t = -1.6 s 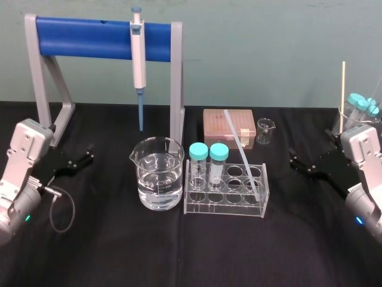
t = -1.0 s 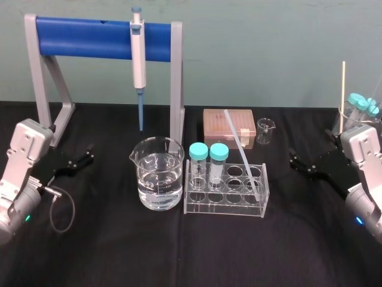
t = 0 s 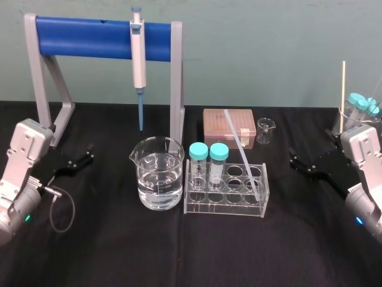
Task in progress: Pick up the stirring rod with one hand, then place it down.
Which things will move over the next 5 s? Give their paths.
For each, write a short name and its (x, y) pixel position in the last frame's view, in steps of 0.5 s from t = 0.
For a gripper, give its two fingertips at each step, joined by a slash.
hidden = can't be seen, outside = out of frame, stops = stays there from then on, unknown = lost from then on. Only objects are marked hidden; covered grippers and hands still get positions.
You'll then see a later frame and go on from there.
robot's right gripper: (289, 149)/(322, 132) (289, 149)/(322, 132) (289, 149)/(322, 132) (293, 135)/(328, 119) (272, 116)/(306, 94) (244, 113)/(275, 89) (235, 111)/(263, 93) (230, 116)/(256, 101) (221, 124)/(246, 109) (218, 130)/(242, 116) (218, 131)/(241, 118)

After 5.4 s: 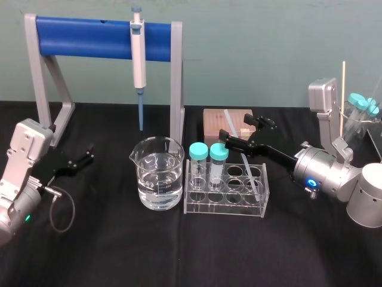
translucent white stirring rod: (242, 155) (242, 155) (242, 155) (243, 155) (244, 154) (244, 151) (247, 138) (256, 116) (265, 105) (267, 106) (267, 106)
robot's right gripper: (218, 131)/(242, 118) (218, 131)/(242, 118) (220, 130)/(239, 118) (226, 126)/(234, 122) (231, 125)/(233, 124) (231, 123)/(233, 122) (234, 110)/(236, 108) (243, 85)/(246, 83) (257, 78)/(260, 76) (262, 79)/(265, 77) (261, 79)/(264, 77)

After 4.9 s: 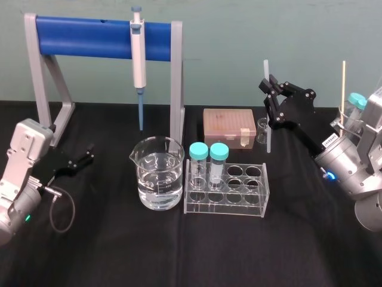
translucent white stirring rod: (267, 106) (267, 106) (267, 106) (267, 106) (267, 106) (267, 106) (267, 106) (267, 106) (261, 105) (248, 112) (245, 119)
robot's right gripper: (261, 79)/(264, 77) (261, 79)/(264, 77) (261, 79)/(264, 77) (261, 79)/(264, 77) (261, 79)/(264, 77) (261, 79)/(264, 77) (261, 79)/(264, 77) (261, 79)/(264, 77) (255, 78)/(257, 76) (239, 85)/(241, 83) (238, 93)/(240, 91)

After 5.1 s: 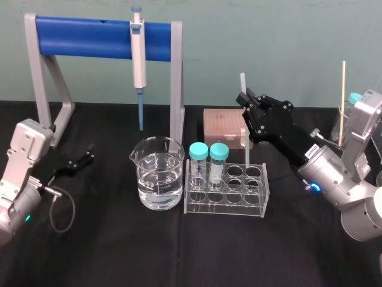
translucent white stirring rod: (245, 120) (254, 123) (255, 123) (255, 124) (255, 126) (251, 135) (249, 145) (248, 146) (247, 147) (247, 148) (242, 155)
robot's right gripper: (239, 93)/(241, 91) (249, 95)/(251, 93) (256, 96)/(259, 94) (253, 96)/(256, 94) (249, 99)/(251, 97) (244, 108)/(247, 107) (242, 118)/(244, 116) (240, 121)/(243, 119) (241, 121)/(243, 119) (239, 121)/(244, 117) (231, 123)/(248, 112)

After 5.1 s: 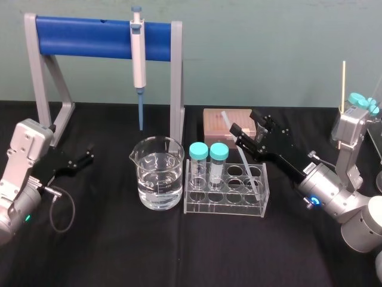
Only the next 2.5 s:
robot's right gripper: (231, 124)/(249, 112) (228, 126)/(252, 111) (261, 105)/(292, 94) (286, 126)/(315, 124) stops

